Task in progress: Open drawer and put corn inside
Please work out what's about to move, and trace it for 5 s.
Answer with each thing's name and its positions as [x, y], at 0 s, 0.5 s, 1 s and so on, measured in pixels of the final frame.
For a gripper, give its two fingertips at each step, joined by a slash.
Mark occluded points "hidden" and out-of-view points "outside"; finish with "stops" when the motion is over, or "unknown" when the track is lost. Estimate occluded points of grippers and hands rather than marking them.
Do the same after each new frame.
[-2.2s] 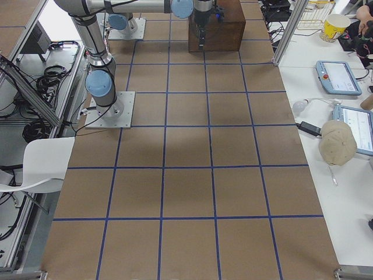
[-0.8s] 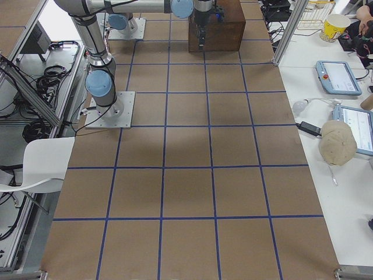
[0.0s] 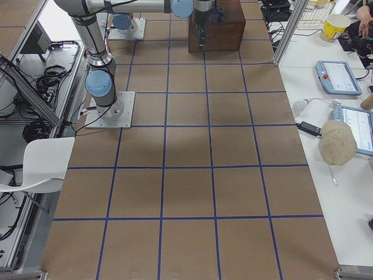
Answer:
robot's left gripper: outside outside outside/[200, 3] [200, 5]/[200, 7] [200, 7]/[200, 9] [199, 8]/[200, 11] [200, 10]/[201, 12] [201, 12]/[202, 14] stops

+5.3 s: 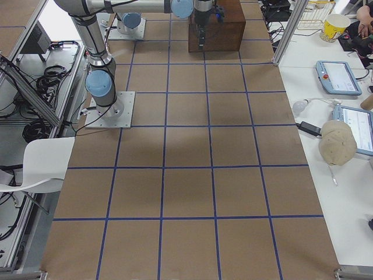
robot's left gripper: [202, 11]/[204, 14] [201, 9]/[202, 12] [200, 8]/[202, 11] [199, 6]/[201, 9] [199, 4]/[201, 7] outside/[198, 2] outside/[193, 4] [195, 5]/[191, 9] [193, 8]/[190, 11] [193, 9]/[191, 11] [194, 7]/[192, 9]

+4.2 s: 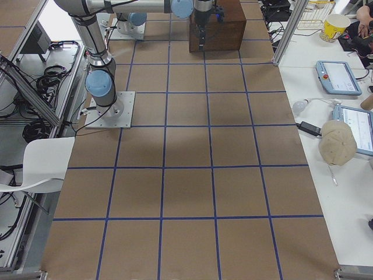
robot's left gripper: [193, 9]/[190, 11] [193, 9]/[191, 11] [195, 5]/[193, 6] outside outside outside/[204, 1] [202, 3]/[204, 5] [201, 5]/[203, 7] [200, 1]/[204, 6] outside/[205, 1] outside

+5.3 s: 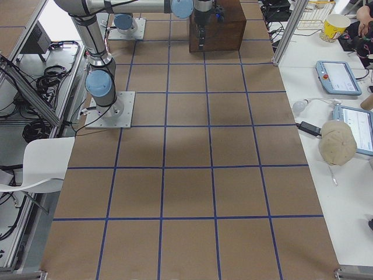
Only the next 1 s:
robot's left gripper: outside outside outside/[195, 0]

